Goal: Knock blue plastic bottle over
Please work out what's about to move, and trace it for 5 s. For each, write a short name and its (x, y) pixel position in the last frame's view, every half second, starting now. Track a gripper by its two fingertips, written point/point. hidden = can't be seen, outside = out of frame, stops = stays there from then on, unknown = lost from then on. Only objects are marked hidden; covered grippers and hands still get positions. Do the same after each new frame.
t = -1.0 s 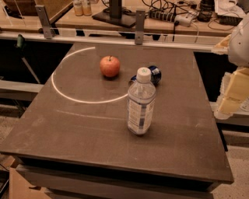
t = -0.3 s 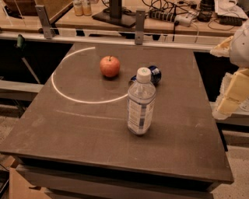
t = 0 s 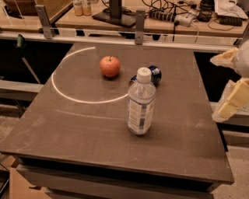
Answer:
clear plastic bottle with blue label: (141, 103) (141, 103) (141, 103) (141, 103) (141, 103) (141, 103) (141, 103) (140, 104) (138, 105) (126, 110) (119, 117)
robot gripper: (212, 60)/(215, 118) (215, 61)/(220, 120) (218, 53)/(230, 119) (214, 53)/(226, 118) (200, 52)/(206, 117) (177, 50)/(174, 111) (170, 54)/(167, 115) (156, 65)/(153, 127) (137, 84)/(137, 150) (123, 99)/(120, 145) (113, 110)/(109, 133)

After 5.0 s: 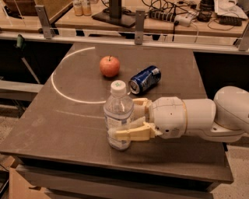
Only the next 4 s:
clear plastic bottle with blue label: (119, 117) (122, 111) (125, 101) (120, 106) (119, 110) (127, 114) (133, 118) (134, 119) (133, 117)
robot gripper: (113, 110)/(109, 133) (116, 104)/(115, 126) (120, 96)/(123, 117) (115, 100)/(119, 122) (112, 102)/(121, 125) (119, 105)/(129, 128) (124, 109)/(136, 133) (127, 103)/(143, 138) (135, 88)/(153, 139)

